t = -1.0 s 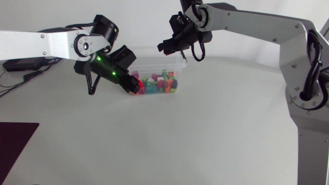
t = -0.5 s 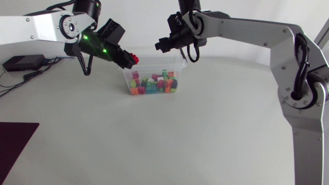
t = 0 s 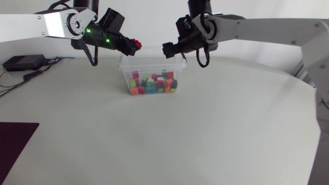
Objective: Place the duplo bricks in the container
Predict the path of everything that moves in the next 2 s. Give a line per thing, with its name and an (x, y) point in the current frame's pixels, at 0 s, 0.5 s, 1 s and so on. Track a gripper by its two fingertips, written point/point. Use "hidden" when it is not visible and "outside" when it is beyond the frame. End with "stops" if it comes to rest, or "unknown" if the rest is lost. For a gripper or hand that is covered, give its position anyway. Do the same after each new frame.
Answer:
red duplo brick: (136, 45) (136, 62) (137, 79) stops
robot's left gripper: (134, 47)/(139, 51) (138, 42)/(143, 45) (136, 39)/(150, 47) (116, 33)/(134, 43) (91, 26)/(114, 36)
robot's right gripper: (164, 55)/(180, 51) (180, 57)/(198, 52) (190, 57)/(210, 51) (209, 52)/(233, 46) (230, 49)/(259, 43)

